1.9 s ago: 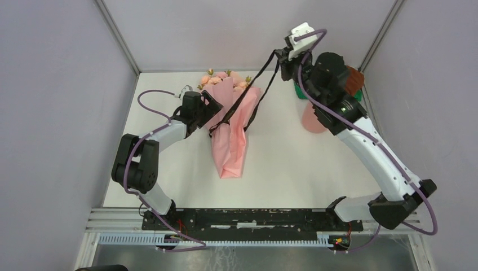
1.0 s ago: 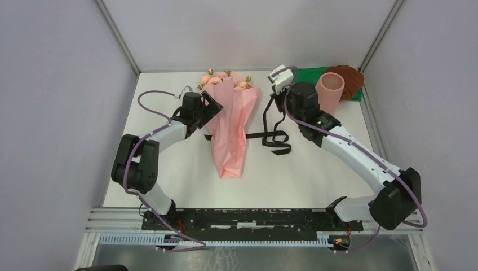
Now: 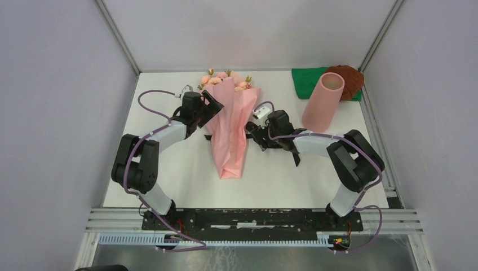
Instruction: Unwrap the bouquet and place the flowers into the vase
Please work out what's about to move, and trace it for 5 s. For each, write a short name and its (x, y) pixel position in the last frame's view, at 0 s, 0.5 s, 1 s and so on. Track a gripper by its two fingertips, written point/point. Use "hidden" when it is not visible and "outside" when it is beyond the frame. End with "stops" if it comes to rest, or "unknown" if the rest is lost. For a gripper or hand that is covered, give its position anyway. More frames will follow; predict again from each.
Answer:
black ribbon: (270, 139) (277, 143) (283, 146) (293, 146) (311, 135) (318, 138) (318, 147) (325, 153) stops
pink wrapping paper: (231, 123) (231, 123) (231, 123) (231, 123) (231, 123) (231, 123) (231, 123) (231, 123) (228, 126) (221, 132) (214, 134)
robot's left gripper: (209, 117)/(222, 106) (210, 118)/(222, 107) (212, 118)/(224, 107) (212, 118)/(224, 107) (213, 117)/(225, 106) (214, 117)/(226, 106) (214, 117)/(227, 107) (212, 117)/(225, 107) (226, 91)/(244, 85) (193, 136)/(211, 128) (185, 142)/(201, 131)
robot's right gripper: (258, 142)/(272, 131) (261, 136)/(263, 135) (276, 147)/(276, 147) (309, 133)/(309, 133) (345, 90)/(345, 90) (334, 110)/(347, 110) (317, 112)/(334, 110) (289, 118)/(304, 113) (273, 121)/(286, 115) (270, 123)/(283, 117) (239, 129)/(250, 120)

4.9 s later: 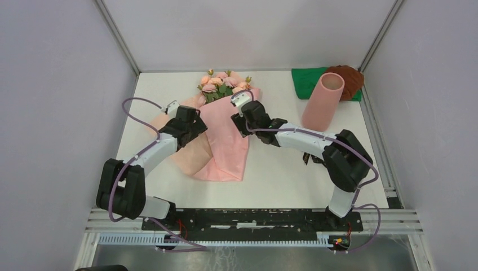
pink wrapping paper: (214, 134) (214, 134) (216, 135) (219, 138) (221, 139) (221, 139) (221, 139) (222, 139) (226, 139) (231, 143) (234, 145)
pink rose stem with large blooms: (218, 116) (218, 116) (219, 115) (222, 114) (220, 115) (215, 118) (209, 123) stops
robot's left gripper: (185, 138)/(202, 127) (204, 133)/(213, 124) (222, 127)/(225, 121) (235, 106)/(241, 101) (233, 118)/(240, 112) (227, 122)/(234, 115) (206, 120)/(214, 112) (223, 119)/(227, 116) (266, 112)/(266, 112) (296, 132)/(296, 132) (282, 135)/(298, 132)
robot's right gripper: (241, 127)/(253, 118) (244, 130)/(255, 121) (253, 126)/(265, 118) (260, 121)/(274, 113) (260, 123)/(274, 115) (247, 127)/(259, 119) (246, 128)/(258, 119) (251, 125)/(264, 116) (268, 117)/(283, 110) (277, 114)/(293, 108) (274, 116)/(290, 109)

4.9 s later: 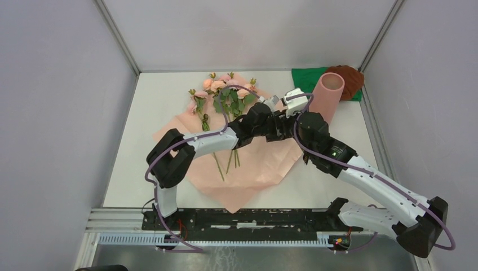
pink rose stem with large blooms: (207, 126) (207, 126) (207, 126) (207, 126) (206, 126) (205, 126) (205, 127) (205, 100) (223, 101) (232, 103) (231, 101)
robot's left gripper: (286, 137)/(301, 134) (234, 135)/(250, 128) (208, 126)/(223, 115) (196, 133)/(212, 121) (203, 136)/(213, 128) (204, 138)/(214, 131) (209, 134)/(209, 134) (211, 117)/(211, 117) (222, 118)/(222, 118) (234, 125)/(234, 125) (231, 122)/(231, 122)
robot's right gripper: (275, 116)/(291, 109) (263, 121)/(278, 113) (249, 128)/(259, 121) (230, 128)/(239, 122) (237, 129)/(247, 123) (246, 117)/(258, 110) (249, 120)/(261, 113) (243, 126)/(254, 118) (224, 120)/(235, 108) (218, 115)/(228, 104) (225, 111)/(236, 100)

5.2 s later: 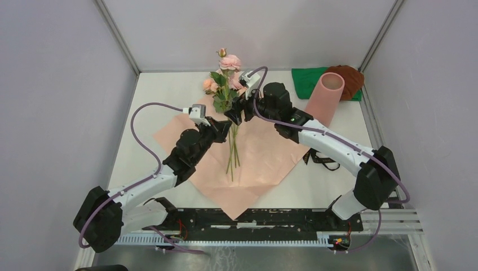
pink rose stem with large blooms: (229, 98) (220, 96) (247, 67) (281, 47) (315, 40) (349, 33) (357, 33) (356, 47) (356, 67) (356, 61) (353, 57)
robot's left gripper: (231, 121)/(231, 121) (230, 121)/(230, 121) (231, 119)/(239, 121) (236, 122)/(244, 123) (237, 124)/(244, 125) (240, 124)/(246, 125) (239, 124)/(245, 124) (239, 124)/(245, 125) (233, 114)/(239, 113) (232, 117)/(236, 117) (233, 128)/(242, 129)
robot's right gripper: (224, 113)/(235, 102) (224, 113)/(224, 113) (246, 92)/(246, 92) (298, 33)/(298, 33) (341, 18)/(341, 18) (364, 12)/(364, 12) (351, 39)/(351, 39) (330, 67)/(346, 65) (328, 71)/(349, 69) (321, 82)/(343, 78) (314, 84)/(334, 79)

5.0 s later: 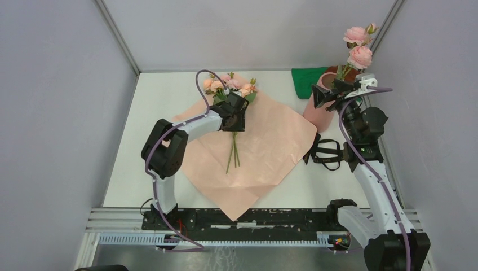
peach rose stem with tall bud: (239, 115) (240, 115) (241, 107) (241, 101) (243, 94) (244, 85) (240, 80) (246, 61) (275, 38) (316, 30) (340, 32)
robot's left gripper: (233, 129)/(242, 129) (236, 133)/(238, 133) (237, 131)/(237, 131) (239, 120)/(239, 120) (243, 122)/(243, 122) (242, 117)/(242, 117) (241, 117)/(241, 117) (235, 116)/(248, 118) (232, 116)/(252, 120) stops
robot's right gripper: (313, 84)/(333, 79) (311, 85)/(332, 80) (307, 87)/(327, 82) (295, 92)/(314, 86) (262, 97)/(279, 87) (243, 101)/(259, 91) (236, 102)/(239, 100) (239, 95)/(239, 95) (287, 31)/(287, 31) (329, 9)/(329, 9) (343, 22)/(343, 22)

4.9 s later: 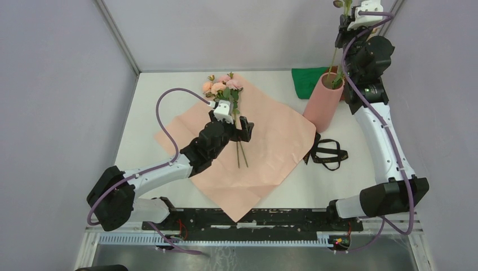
peach rose stem with tall bud: (341, 31) (336, 36) (331, 42) stops
peach rose stem: (228, 111) (228, 111) (228, 111) (228, 111) (228, 111) (228, 110) (228, 104) (227, 97) (227, 94) (229, 89) (232, 78)
robot's left gripper: (233, 119)/(253, 123) (232, 119)/(252, 122) (230, 112)/(252, 112) (222, 116)/(241, 110) (225, 124)/(238, 119) (226, 122)/(236, 117) (231, 118)/(231, 118) (229, 118)/(229, 118) (233, 106)/(233, 106) (235, 103)/(235, 103) (239, 105)/(239, 105)
robot's right gripper: (344, 14)/(344, 14) (321, 59)/(334, 57) (322, 62)/(338, 59) (309, 72)/(325, 66) (292, 78)/(307, 71) (292, 78)/(307, 71) (291, 80)/(305, 74) (288, 82)/(302, 75) (266, 85)/(279, 76) (240, 95)/(253, 84) (232, 95)/(238, 89)

